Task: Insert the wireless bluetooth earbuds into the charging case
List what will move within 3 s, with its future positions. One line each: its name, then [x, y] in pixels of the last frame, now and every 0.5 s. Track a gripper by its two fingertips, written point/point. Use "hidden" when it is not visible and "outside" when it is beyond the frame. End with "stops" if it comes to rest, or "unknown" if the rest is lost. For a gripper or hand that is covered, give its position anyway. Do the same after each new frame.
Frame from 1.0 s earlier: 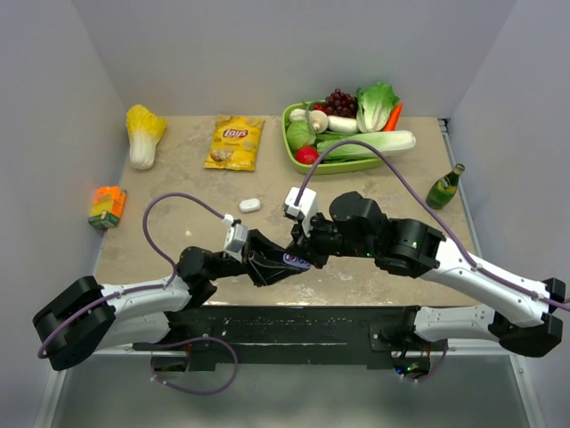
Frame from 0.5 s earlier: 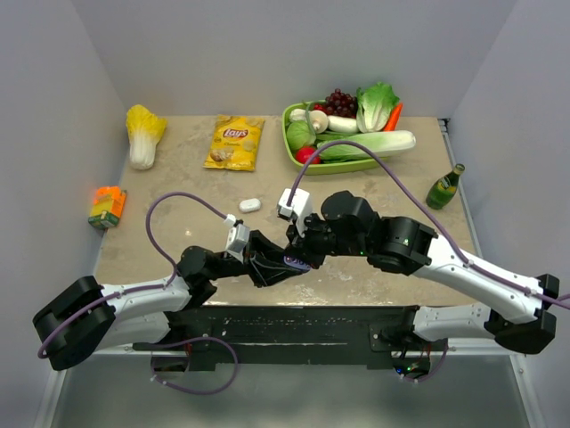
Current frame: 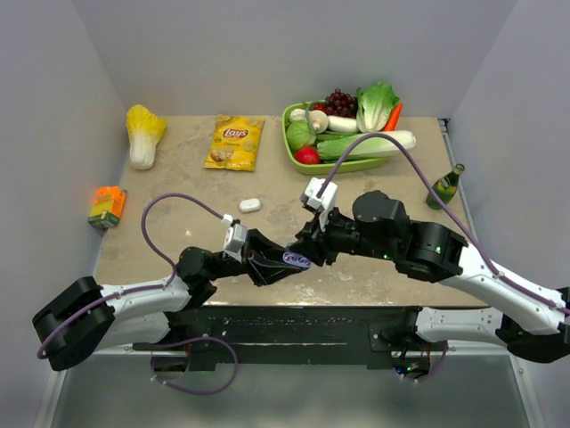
purple earbud charging case: [297, 258] [294, 255] [292, 255] [292, 243] [295, 217] [308, 210] [308, 216]
robot's left gripper: [301, 257]/[301, 268] [299, 255]/[300, 266] [296, 253]/[296, 265] [295, 252]/[296, 264] [296, 209]/[302, 216] [307, 213]/[314, 214] [305, 219]/[314, 220]
robot's right gripper: [290, 246]/[295, 236] [300, 222]/[300, 222] [292, 234]/[292, 234] [289, 242]/[289, 242] [331, 225]/[339, 221] [319, 241]/[330, 235] [318, 244]/[330, 238]

